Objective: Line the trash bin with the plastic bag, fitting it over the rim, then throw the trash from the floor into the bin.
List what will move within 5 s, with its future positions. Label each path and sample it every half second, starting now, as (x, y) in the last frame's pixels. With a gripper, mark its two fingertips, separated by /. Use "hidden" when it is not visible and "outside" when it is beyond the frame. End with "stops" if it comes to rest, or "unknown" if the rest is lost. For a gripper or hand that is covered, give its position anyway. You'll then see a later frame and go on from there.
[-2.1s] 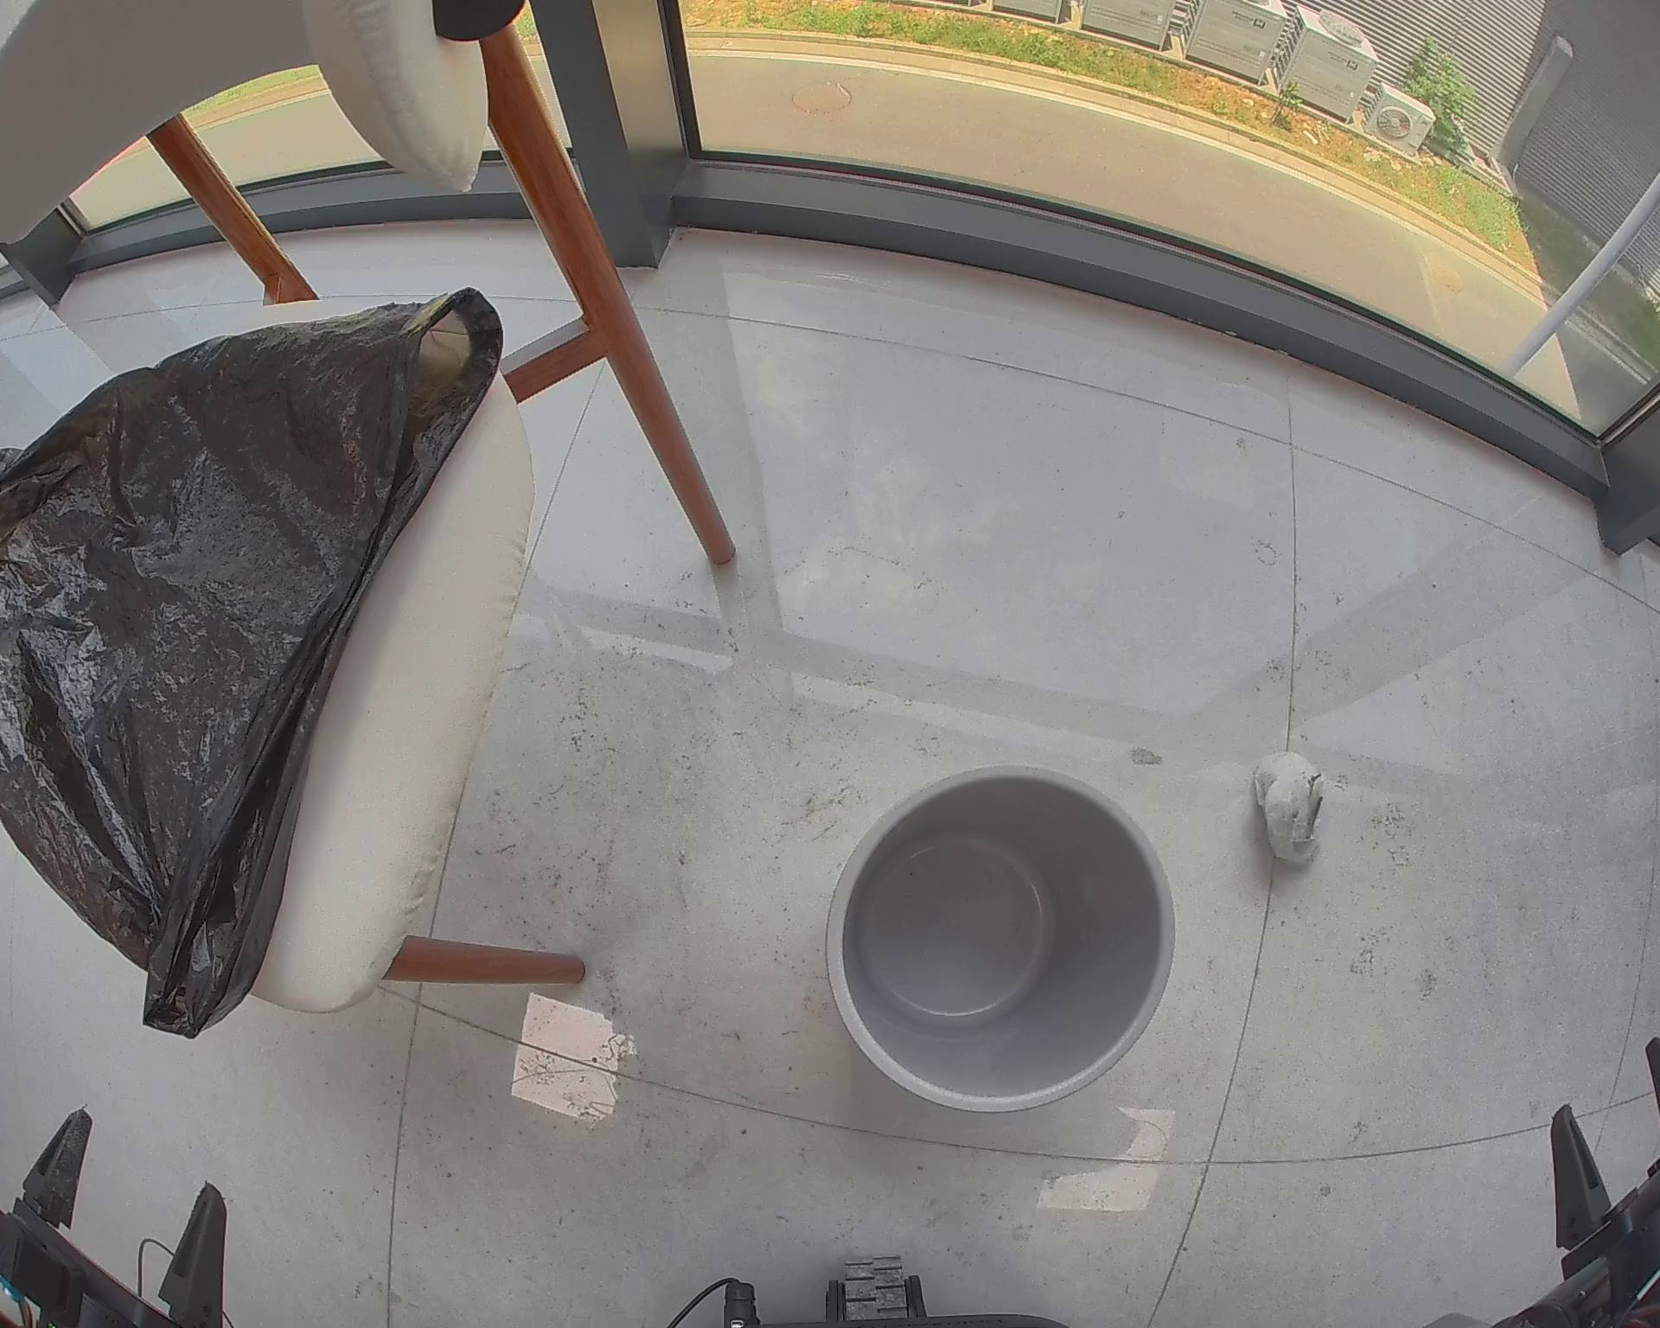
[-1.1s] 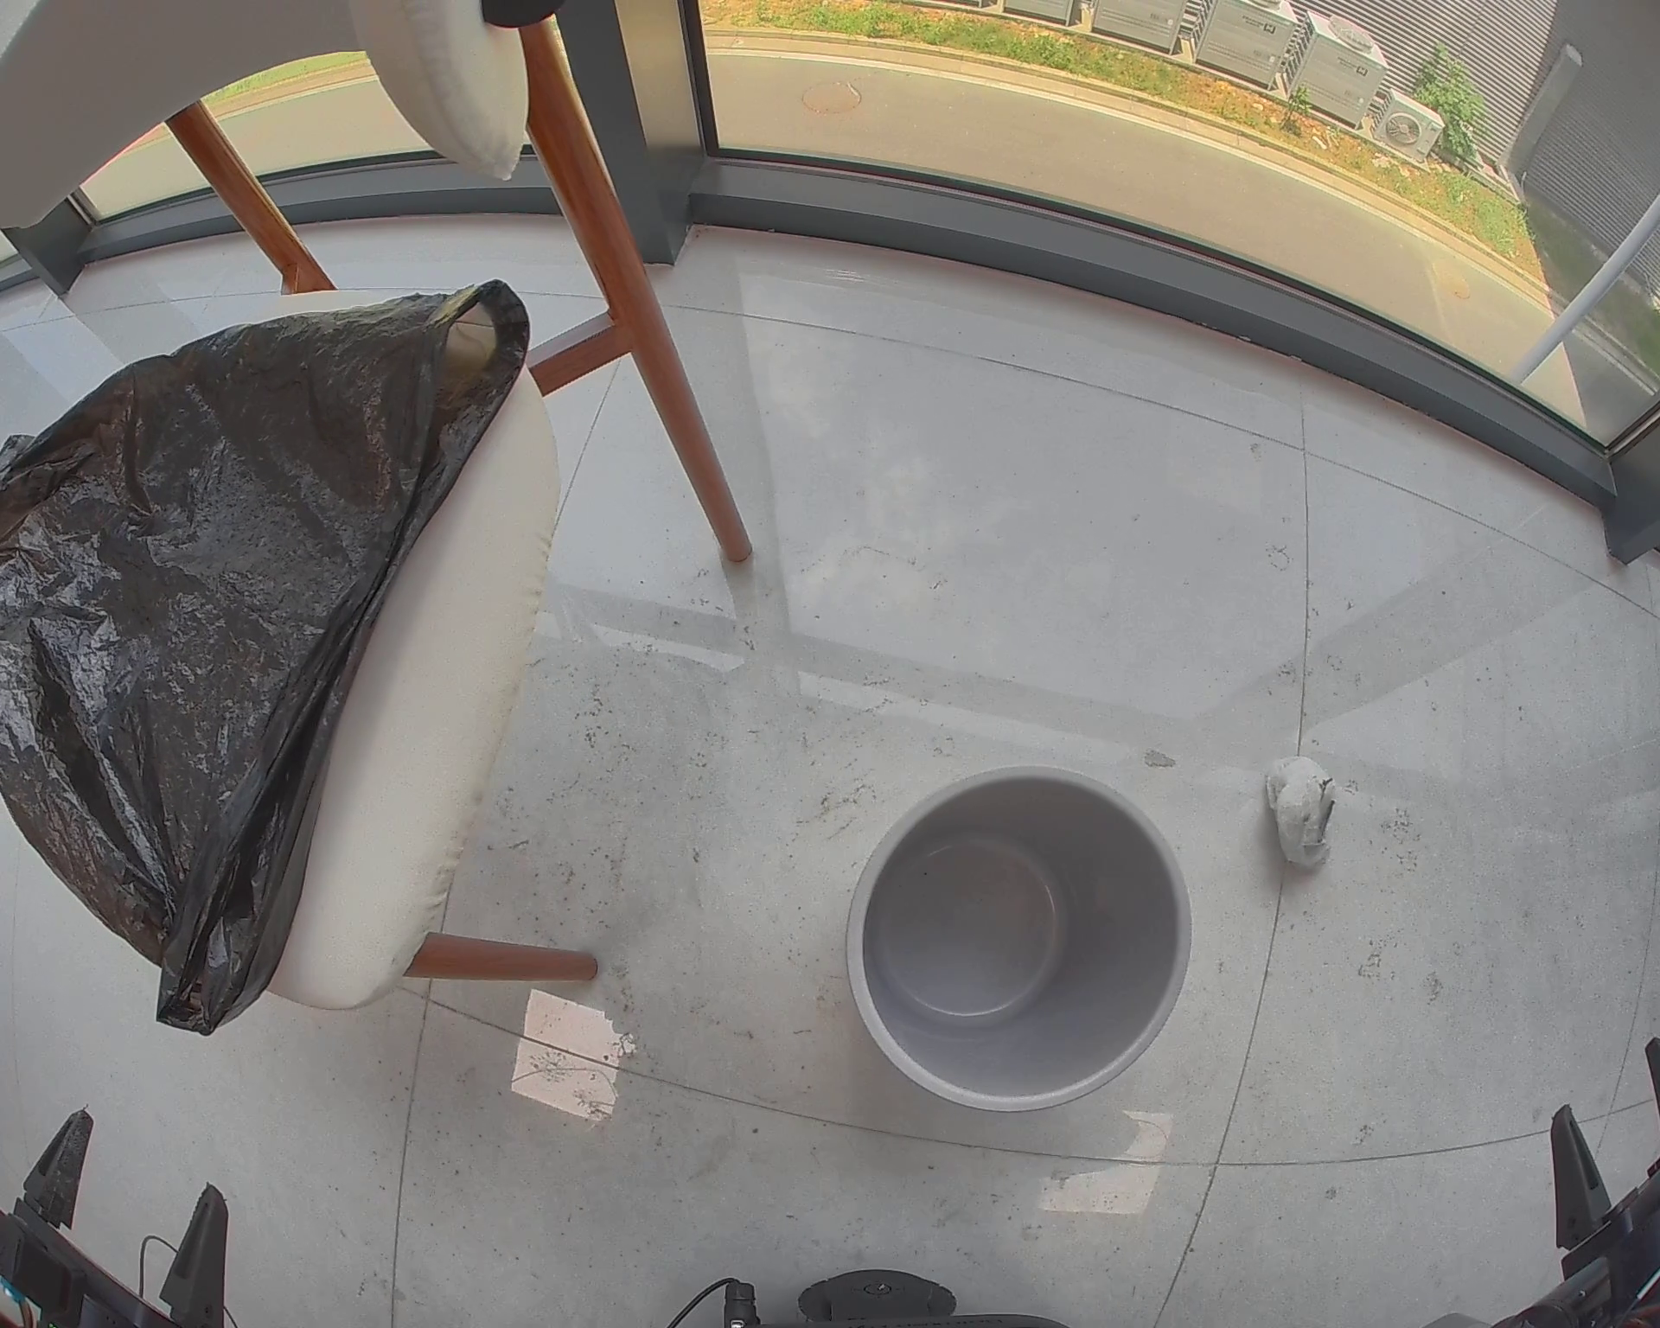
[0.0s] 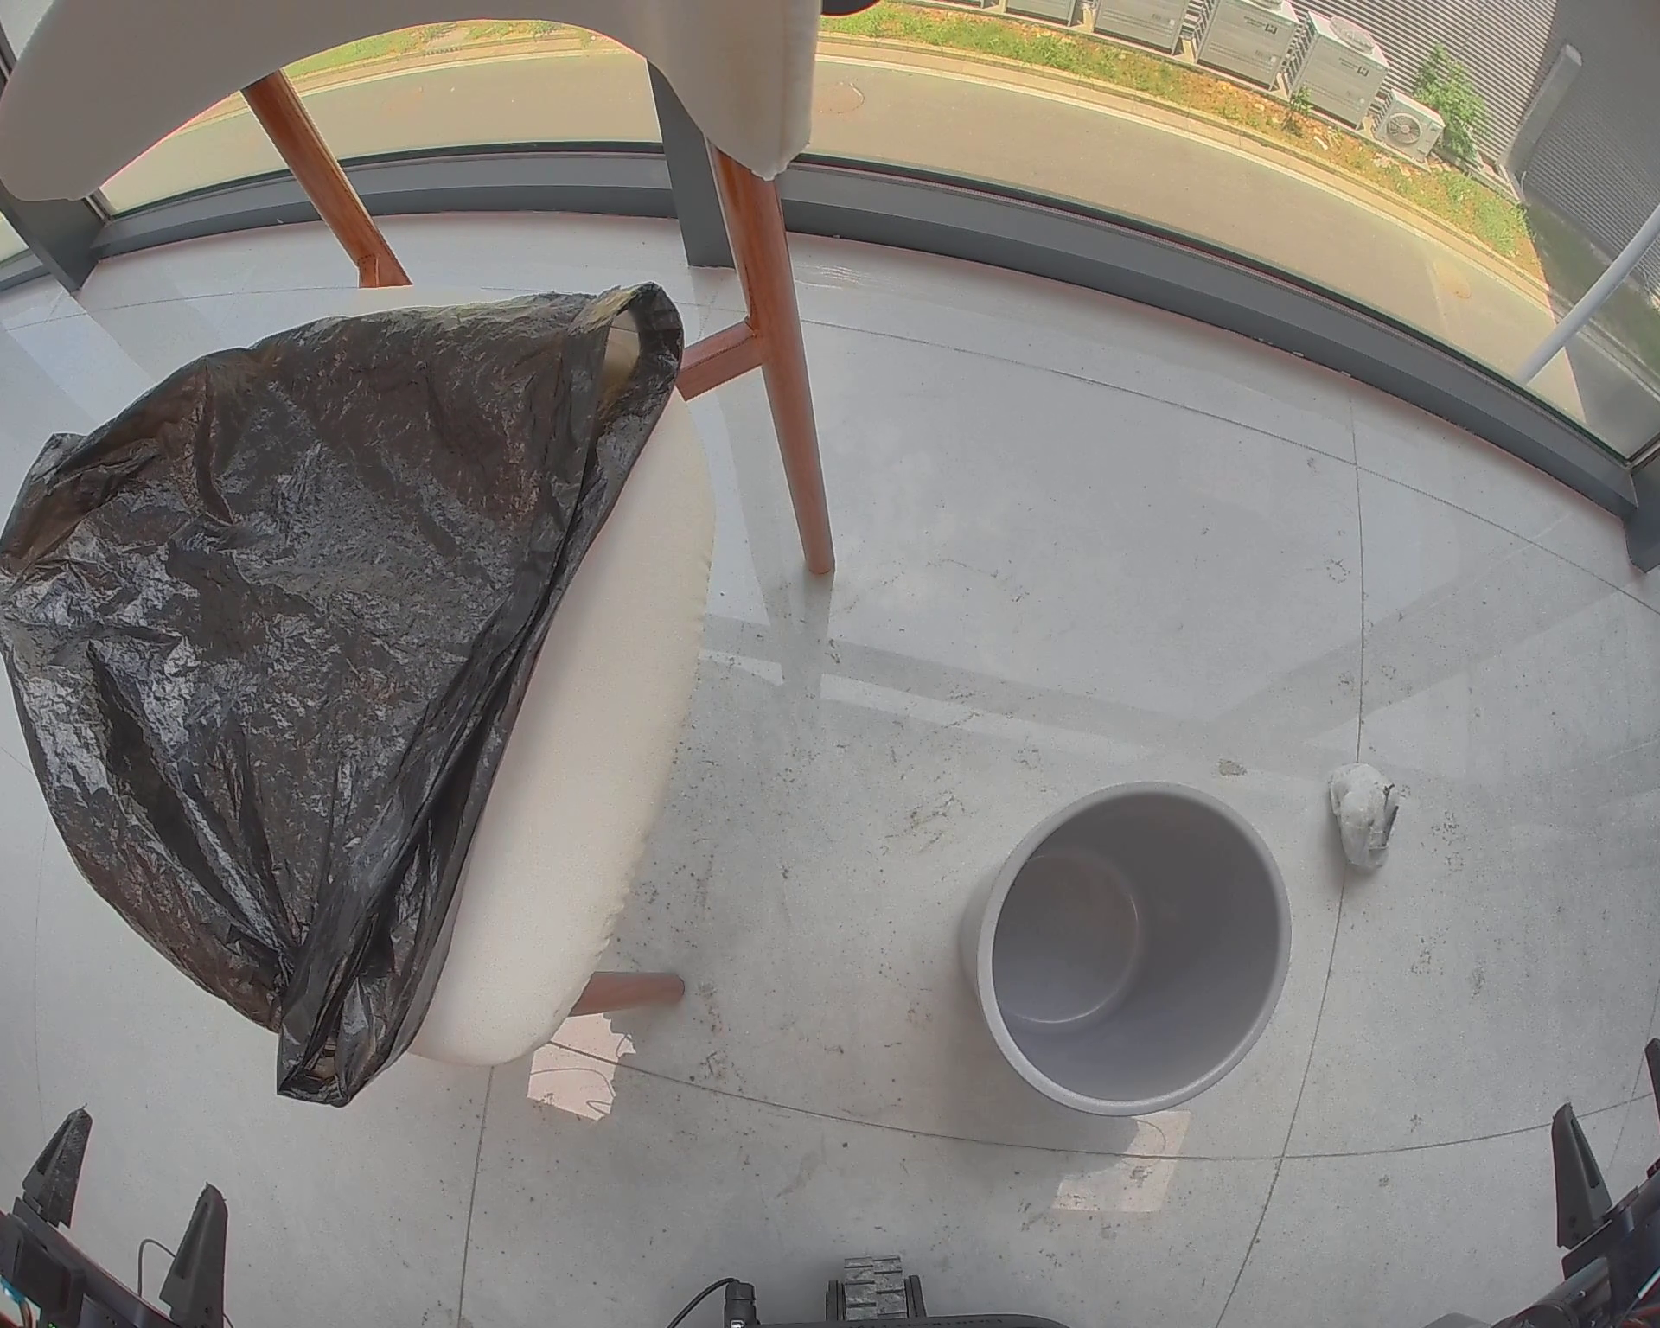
robot's left gripper: (94, 1120)/(218, 1191) (99, 1120)/(227, 1199) (74, 1095)/(200, 1176) (46, 1066)/(173, 1158) (46, 1059)/(182, 1183) (81, 1022)/(207, 1160) (132, 904)/(237, 1046) (193, 722)/(300, 826) (303, 644)/(436, 745) (370, 611)/(520, 710) (403, 590)/(563, 685)

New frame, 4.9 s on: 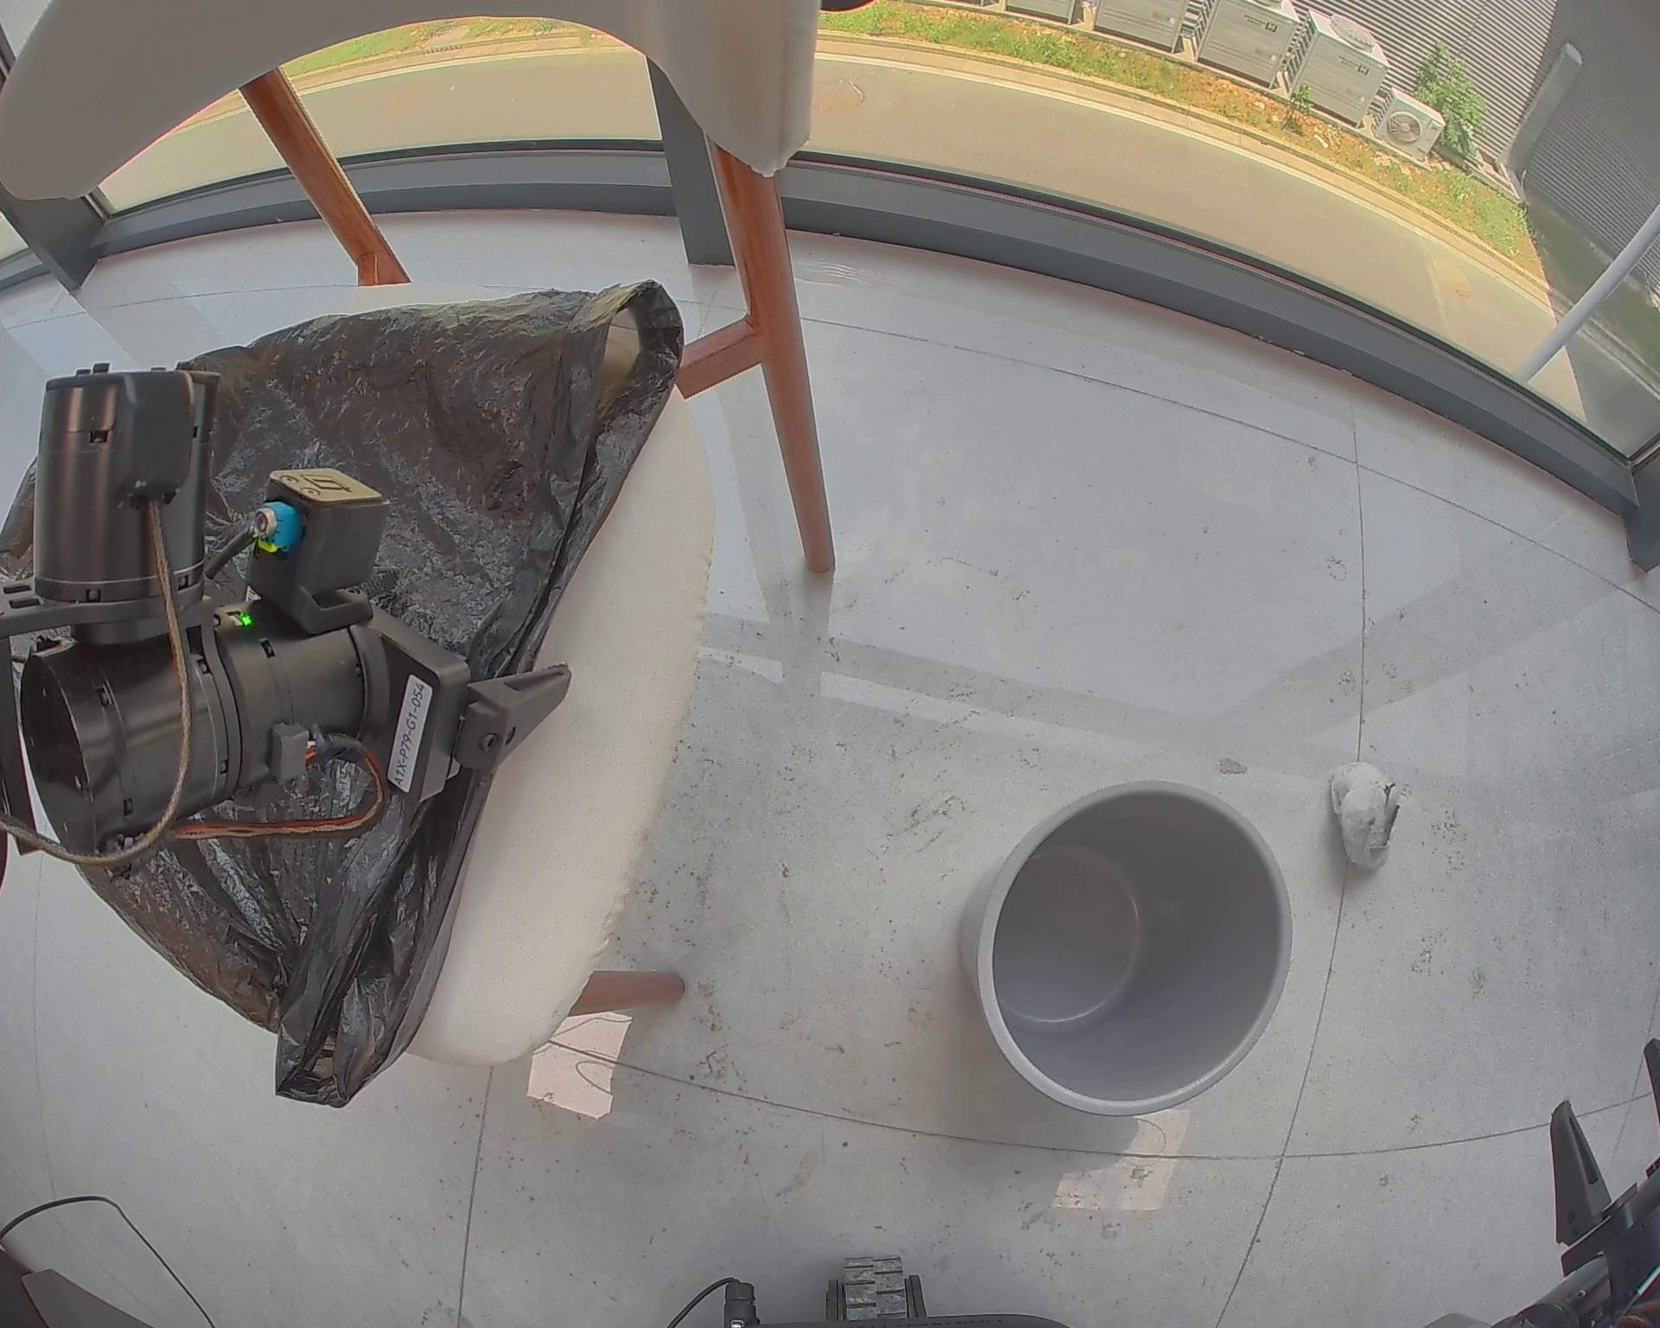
black plastic bag: (314, 635) (314, 635) (293, 641) (292, 654) (290, 667) (325, 710) (346, 743) (376, 779) (428, 798) (516, 842) (659, 956)
robot's left gripper: (400, 587)/(560, 682) (404, 596)/(566, 690) (479, 666)/(488, 671) (473, 671)/(482, 674) (460, 669)/(467, 669) (508, 674)/(513, 667) (548, 630)/(551, 621) (578, 673)/(581, 664) (634, 773)/(637, 765) (721, 878)/(725, 868) (815, 1109)/(823, 1104)

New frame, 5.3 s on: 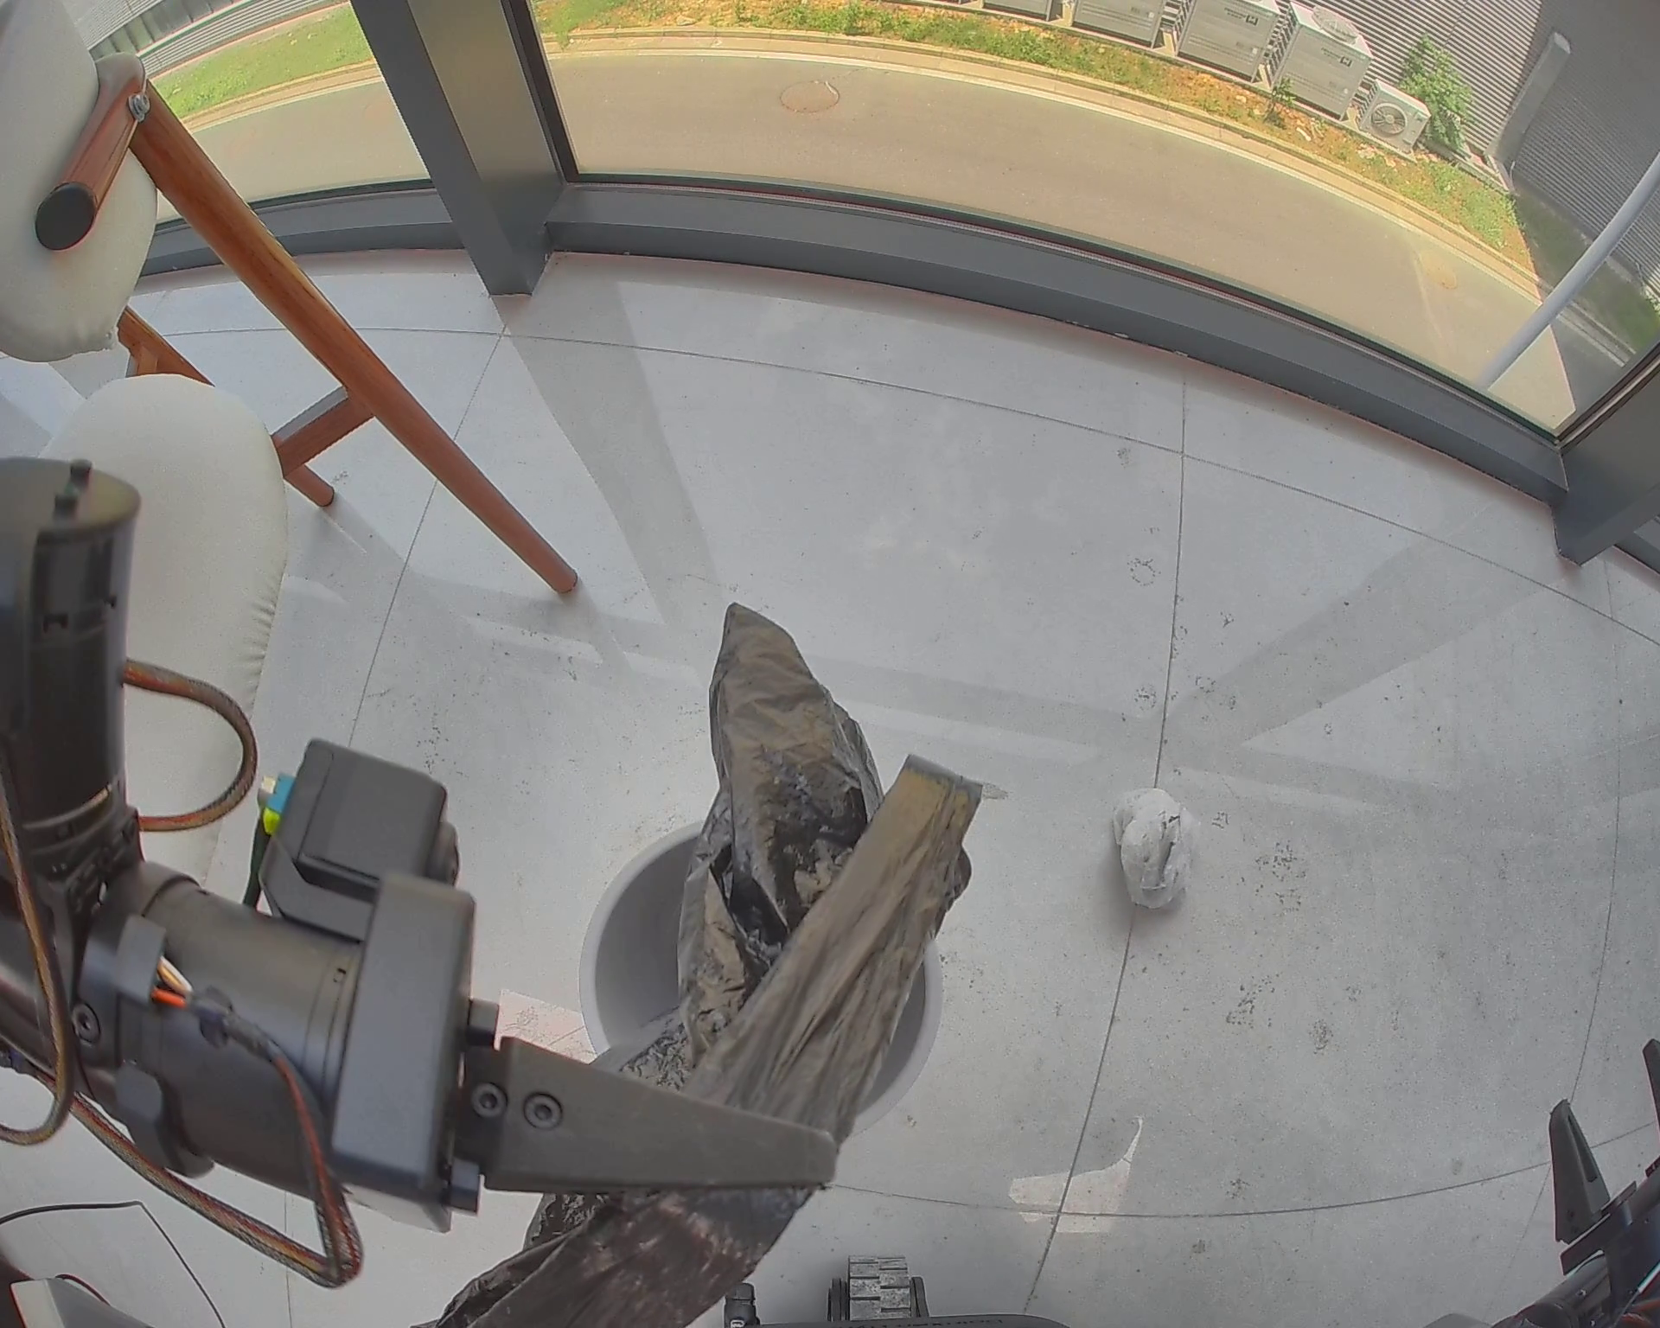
black plastic bag: (744, 1025) (721, 1041) (711, 1027) (715, 1018) (710, 1019) (705, 1021) (729, 994) (771, 971) (807, 957) (765, 986) (757, 962)
robot's left gripper: (818, 1170)/(826, 1167) (766, 1243)/(773, 1241) (769, 1154)/(775, 1152) (825, 1072)/(830, 1070) (798, 1068)/(803, 1065) (772, 1133)/(777, 1133) (828, 1007)/(834, 1009) (918, 917)/(925, 918) (950, 952)/(957, 956) (864, 1088)/(870, 1094) (787, 1079)/(792, 1087)
robot's right gripper: (1560, 1105)/(1646, 1051) (1560, 1105)/(1646, 1051) (1559, 1105)/(1646, 1051) (1559, 1105)/(1645, 1051) (1558, 1106)/(1645, 1051) (1560, 1111)/(1648, 1049) (1562, 1109)/(1648, 1049) (1562, 1109)/(1648, 1050) (1562, 1110)/(1648, 1049) (1604, 1072)/(1658, 1002) (1540, 923)/(1552, 940)

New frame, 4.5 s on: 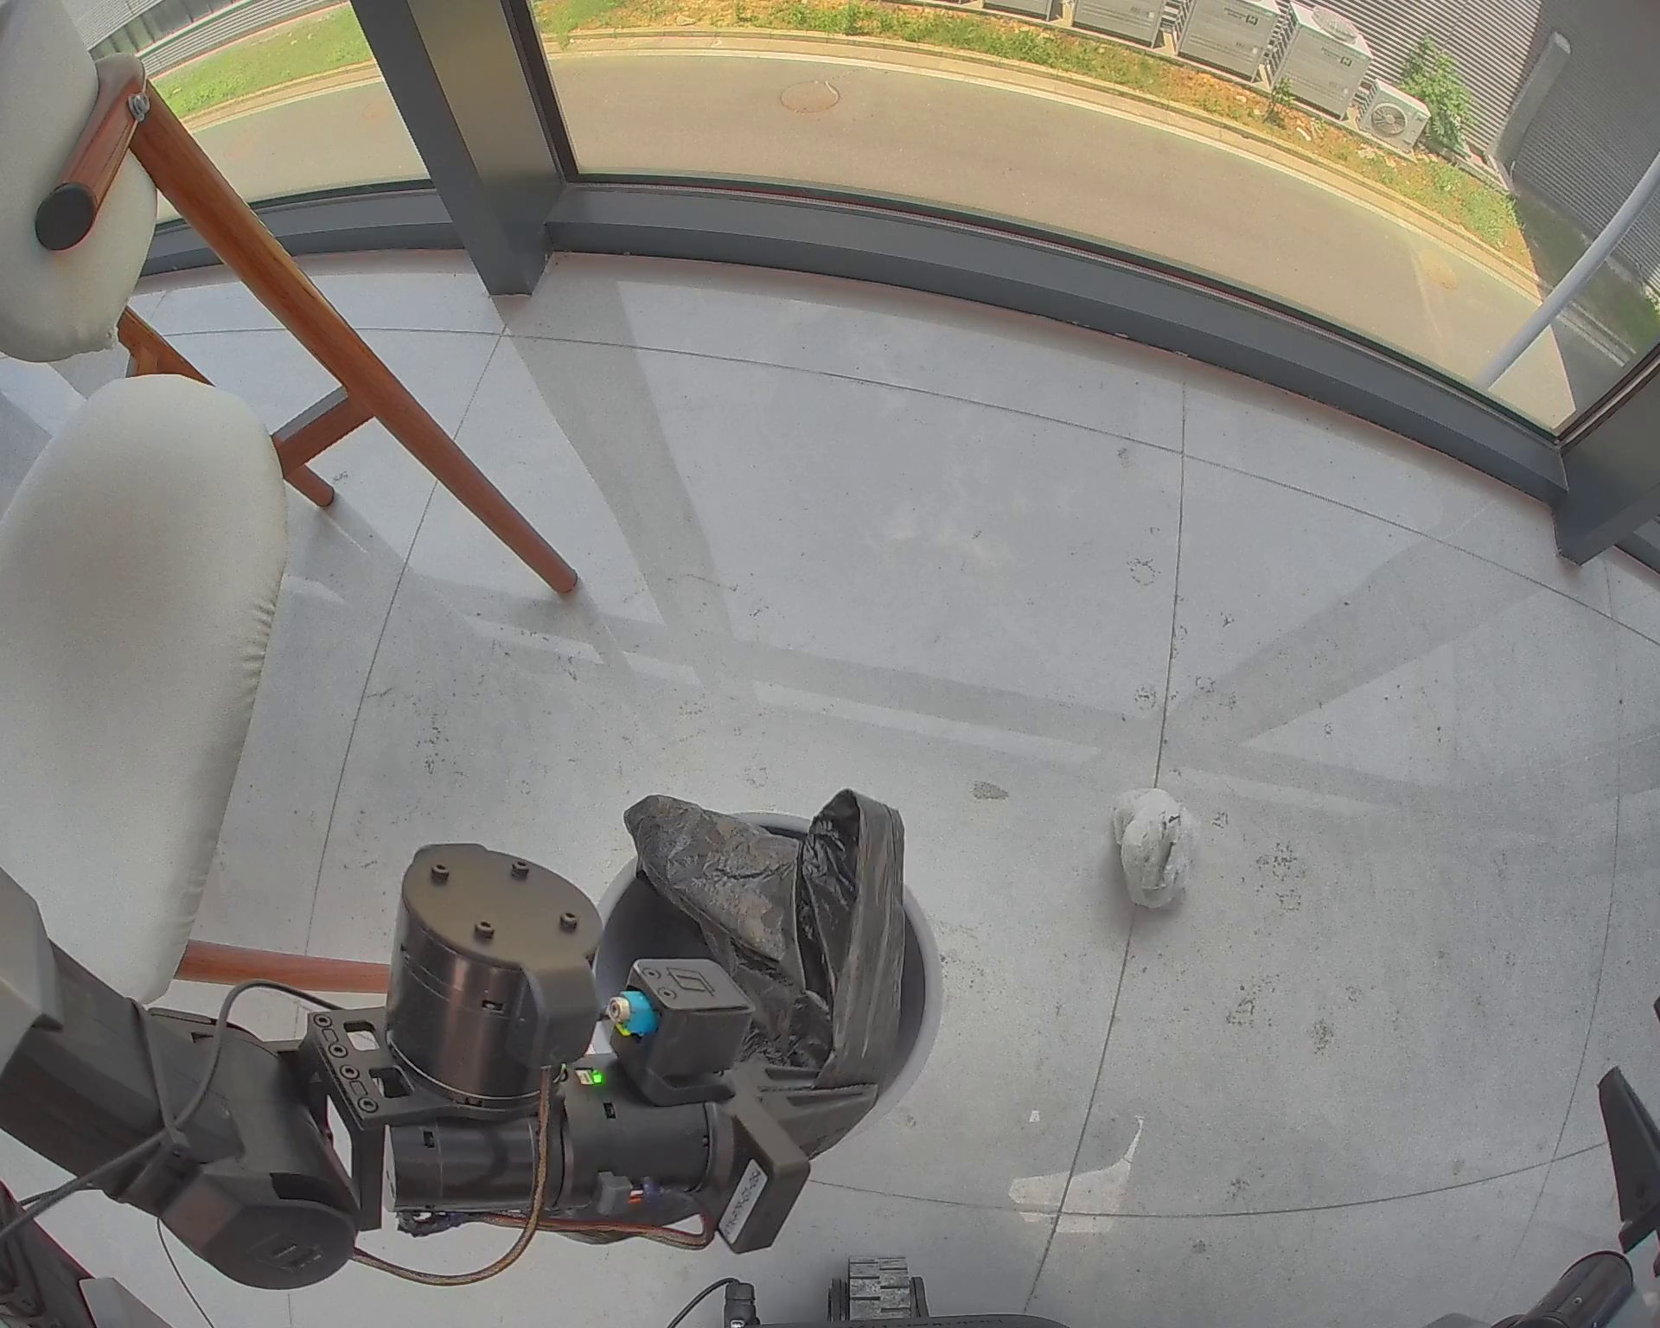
black plastic bag: (765, 986) (757, 962) (771, 952) (785, 942) (794, 941) (799, 949) (823, 949) (837, 964) (848, 983) (859, 1002) (856, 1005)
robot's left gripper: (864, 1088)/(870, 1094) (787, 1079)/(792, 1087) (784, 1054)/(787, 1063) (818, 1079)/(821, 1088) (830, 1062)/(833, 1072) (818, 1069)/(821, 1078) (812, 1054)/(815, 1064) (817, 1057)/(821, 1066) (863, 1067)/(867, 1074) (877, 1091)/(904, 1140) (860, 989)/(974, 1118)
robot's right gripper: (1604, 1072)/(1658, 1002) (1540, 923)/(1552, 940) (1219, 889)/(1324, 922) (1004, 948)/(1152, 963) (872, 919)/(1034, 937) (923, 945)/(1076, 960) (940, 947)/(1083, 963) (991, 968)/(998, 968) (1029, 977)/(1035, 977) (1040, 993)/(1046, 992) (1042, 995)/(1048, 994)

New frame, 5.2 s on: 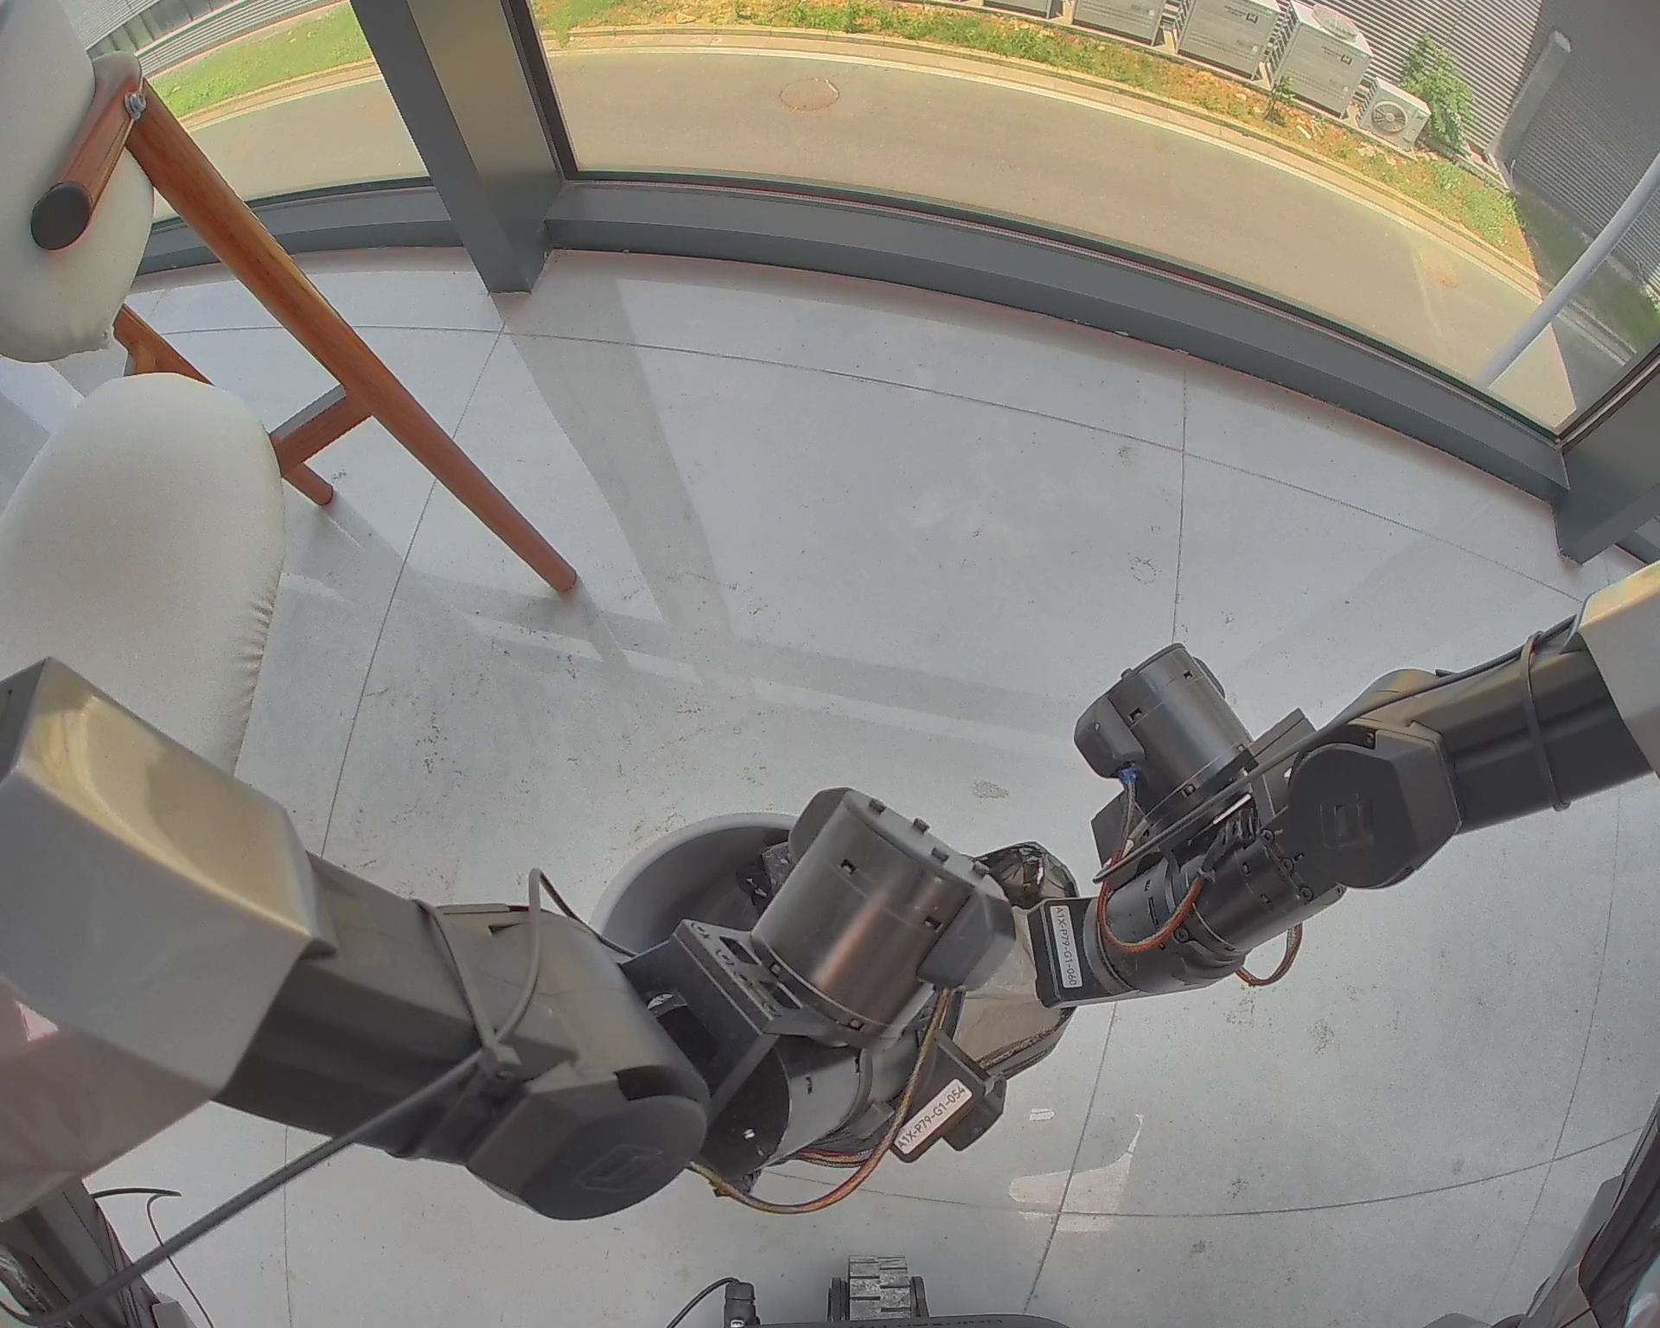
black plastic bag: (853, 1004) (840, 1006) (838, 1004) (840, 1006) (834, 1006) (804, 988) (768, 965) (768, 975) (763, 944) stops
robot's left gripper: (863, 963)/(989, 1082) (885, 909)/(1026, 1007) (868, 946)/(998, 1041) (832, 994)/(952, 1089) (874, 1051)/(880, 1055) (762, 962)/(769, 965) (667, 881)/(674, 882) (638, 835)/(645, 835) (651, 811)/(658, 812) stops
robot's right gripper: (1045, 994)/(1051, 993) (1056, 993)/(1062, 992) (1048, 980)/(1054, 980) (1041, 978)/(1047, 977) (1048, 981)/(1053, 981) (1011, 953)/(1017, 953) (966, 932)/(972, 931) (1004, 917)/(1010, 916) (970, 899)/(1021, 891) (896, 1031)/(1035, 1025) (835, 1037)/(975, 1035)

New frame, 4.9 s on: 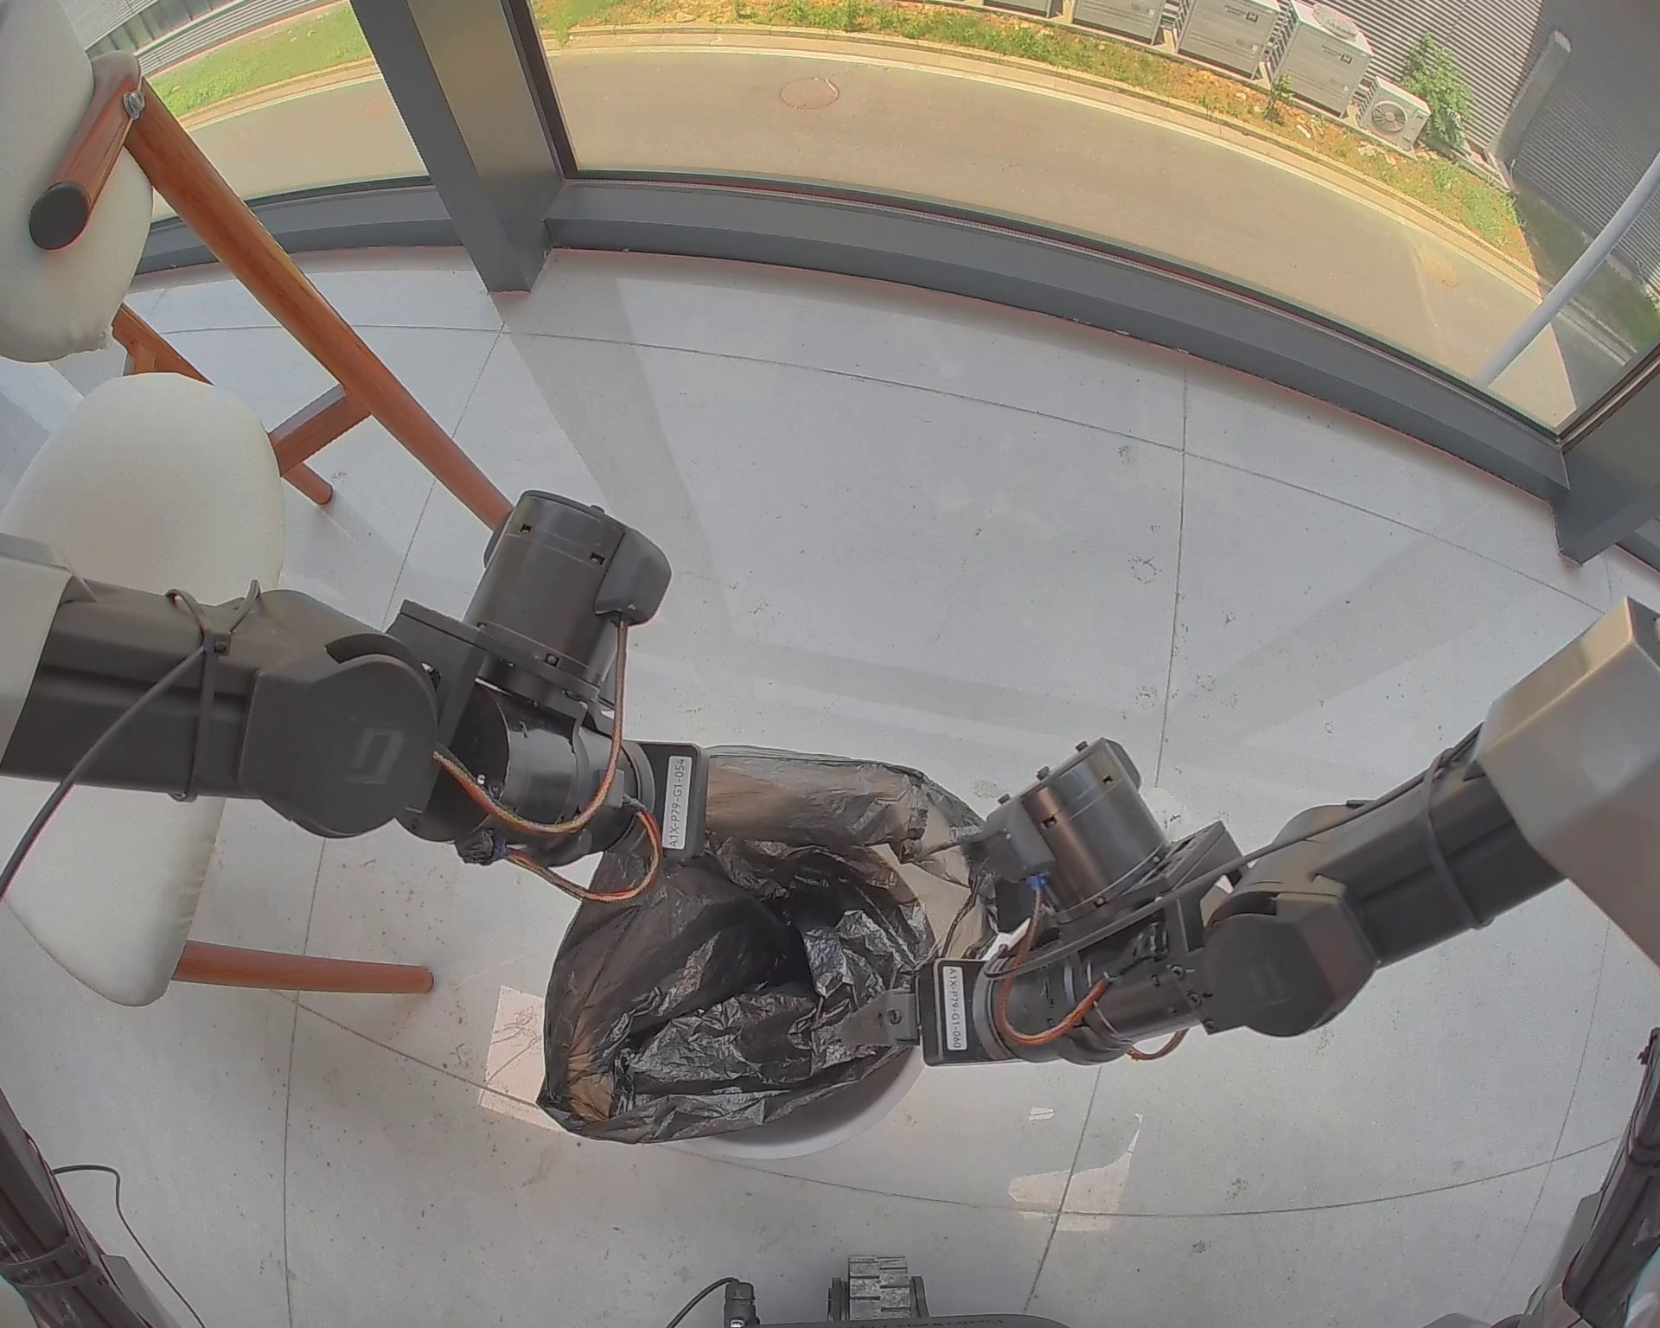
black plastic bag: (757, 947) (753, 961) (763, 974) (776, 980) (783, 986) (776, 1009) (776, 1012) (783, 1002) (789, 992) (794, 945) (778, 884)
robot's left gripper: (653, 813)/(660, 813) (652, 814)/(659, 814) (651, 817)/(658, 817) (630, 883)/(637, 884) (589, 905)/(596, 905) (585, 916)/(591, 917) (580, 949)/(586, 950) (489, 914)/(631, 939) (568, 805)/(717, 816) (549, 759)/(697, 757) (491, 688)/(630, 670)
robot's right gripper: (853, 1039)/(992, 1037) (852, 1032)/(895, 1031) (935, 1058)/(951, 1058) (948, 1022)/(963, 1022) (963, 984)/(977, 985) (893, 968)/(1022, 978) (922, 977)/(1052, 987) (946, 952)/(1077, 965) (1066, 904)/(1189, 924) (1121, 883)/(1238, 909) (1118, 878)/(1233, 906)

